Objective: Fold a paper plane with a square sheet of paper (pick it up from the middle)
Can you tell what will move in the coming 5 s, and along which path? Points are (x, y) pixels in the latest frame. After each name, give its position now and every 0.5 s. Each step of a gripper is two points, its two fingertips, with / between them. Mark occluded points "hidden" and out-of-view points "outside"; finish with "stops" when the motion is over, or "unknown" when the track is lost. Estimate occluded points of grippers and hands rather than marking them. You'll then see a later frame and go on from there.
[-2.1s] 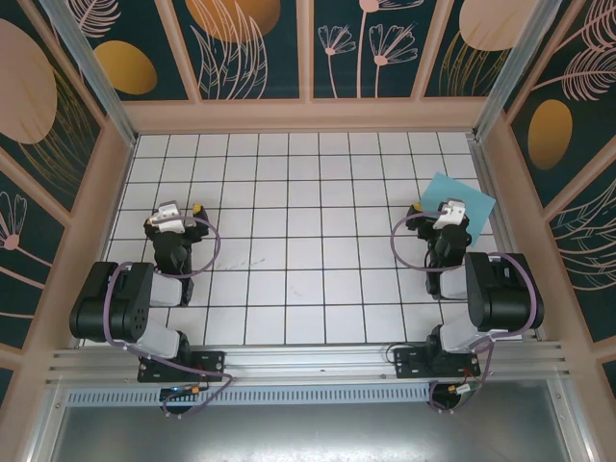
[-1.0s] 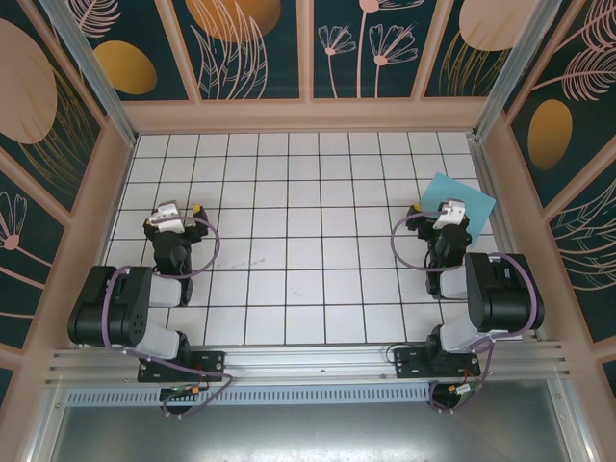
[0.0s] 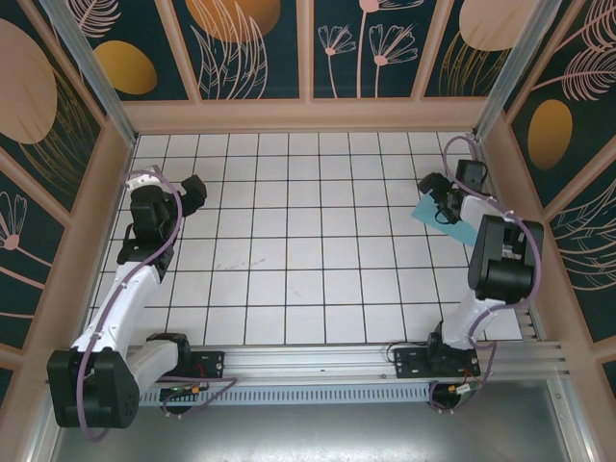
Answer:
light blue paper sheet: (454, 208) (447, 206) (393, 220) (364, 243) (360, 247) (360, 247) (359, 247) (356, 247) (354, 246) (308, 231) (307, 231)
robot's left gripper: (162, 195)/(193, 180) (170, 198)/(199, 184) (171, 199)/(201, 185) (174, 200)/(203, 186) (176, 201)/(205, 187) (176, 201)/(205, 187) (178, 201)/(207, 187) (180, 201)/(209, 188) (201, 211)/(225, 198) (236, 233)/(253, 220) (278, 238)/(286, 226)
robot's right gripper: (425, 186)/(444, 207) (425, 191)/(443, 211) (362, 212)/(386, 223) (329, 249)/(359, 254) (344, 243)/(375, 248) (346, 246)/(375, 248) (347, 245)/(376, 248) (342, 241)/(373, 243) (346, 240)/(358, 242) (309, 223)/(316, 227) (310, 221)/(315, 228)

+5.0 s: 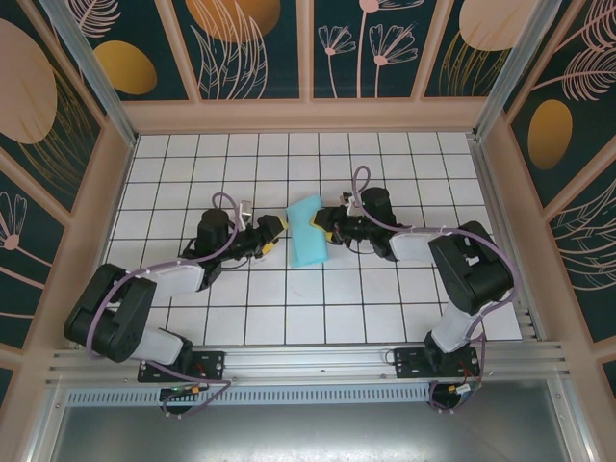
light blue paper sheet: (307, 231) (307, 235) (308, 240) (310, 246) (313, 251) stops
robot's left gripper: (277, 238)/(286, 226) (290, 236)/(293, 227) (295, 230)/(296, 227) (296, 234)/(297, 233) (302, 242)/(302, 241) (301, 243)/(302, 243) (285, 231)/(299, 222) (264, 232)/(289, 220) (265, 232)/(290, 220) (269, 232)/(291, 220) (276, 233)/(293, 223)
robot's right gripper: (310, 221)/(315, 228) (309, 221)/(312, 228) (309, 224)/(313, 233) (312, 232)/(327, 244) (319, 242)/(336, 249) (320, 247)/(333, 253) (323, 249)/(335, 254) (323, 250)/(336, 255) stops

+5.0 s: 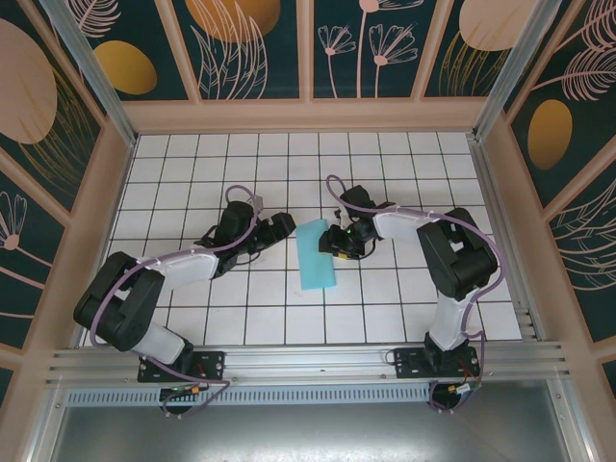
robot's left gripper: (277, 233)/(294, 223) (297, 243)/(304, 238) (303, 247)/(308, 244) (302, 254)/(306, 251) stops
robot's right gripper: (324, 254)/(337, 258) (324, 255)/(337, 258) (325, 255)/(337, 258) (325, 256)/(337, 258) (324, 255)/(337, 257) (335, 240)/(350, 244) (321, 241)/(321, 241) (318, 245)/(318, 245) (332, 246)/(332, 246) (328, 233)/(328, 233) (337, 233)/(337, 233)

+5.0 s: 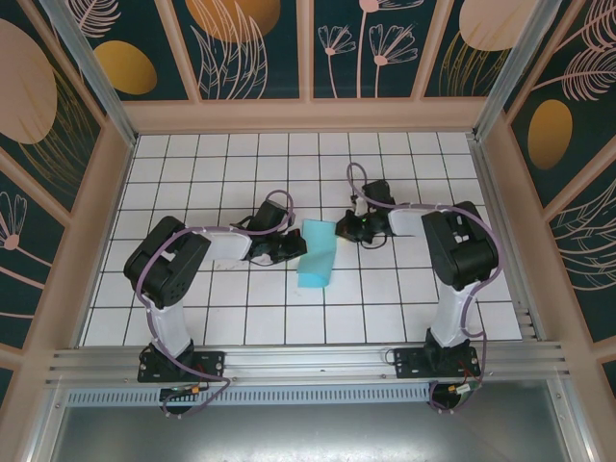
robot's left gripper: (303, 253)/(304, 253) (304, 253)/(304, 252) (303, 253)/(304, 253) (304, 253)/(304, 252) (304, 252)/(304, 252) (304, 252)/(304, 252) (304, 252)/(304, 252) (304, 252)/(304, 252) (302, 247)/(303, 247) (295, 239)/(295, 239) (295, 235)/(297, 235)
robot's right gripper: (337, 233)/(337, 233) (323, 229)/(323, 229) (344, 218)/(344, 218) (327, 248)/(327, 248) (327, 260)/(327, 260) (331, 256)/(331, 256) (324, 271)/(324, 271) (330, 281)/(330, 281) (332, 258)/(332, 258) (318, 238)/(318, 238) (319, 240)/(319, 240)

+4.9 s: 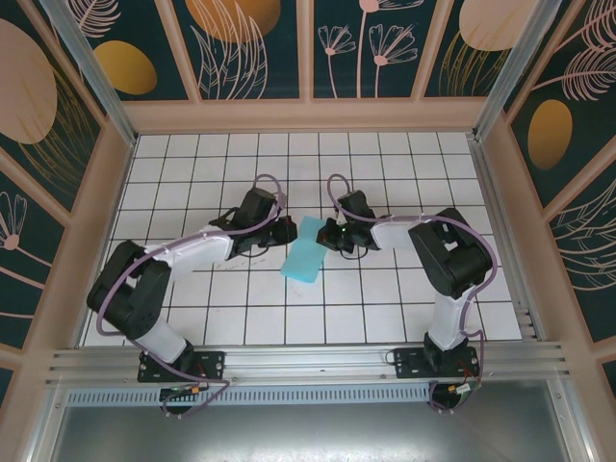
robot's left gripper: (295, 232)/(296, 232) (315, 253)/(316, 252) (318, 261)/(318, 261) (319, 261)/(320, 261) (318, 263)/(319, 262) (317, 263)/(318, 262) (317, 263)/(318, 263) (316, 263)/(317, 263) (316, 263)/(317, 263) (314, 263)/(315, 263) (321, 253)/(322, 253)
robot's right gripper: (319, 240)/(319, 240) (324, 237)/(324, 237) (326, 244)/(326, 244) (325, 251)/(325, 251) (324, 249)/(324, 249) (322, 248)/(322, 248) (343, 228)/(343, 228) (324, 242)/(324, 242) (343, 219)/(343, 219) (324, 238)/(324, 238) (324, 240)/(324, 240)

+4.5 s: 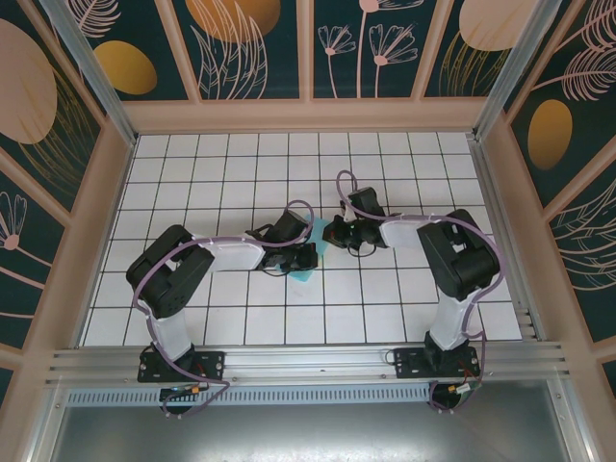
robot's left gripper: (314, 263)/(315, 263) (321, 253)/(321, 253) (320, 259)/(321, 259) (314, 267)/(315, 267) (304, 281)/(305, 281) (315, 261)/(316, 261) (312, 273)/(313, 273) (305, 279)/(305, 279) (306, 272)/(307, 272) stops
robot's right gripper: (324, 238)/(324, 238) (324, 240)/(324, 240) (324, 240)/(324, 240) (325, 240)/(325, 240) (325, 240)/(325, 240) (325, 240)/(325, 240) (324, 240)/(324, 240) (324, 240)/(324, 240) (324, 240)/(324, 240) (314, 254)/(314, 254) (326, 238)/(326, 238)

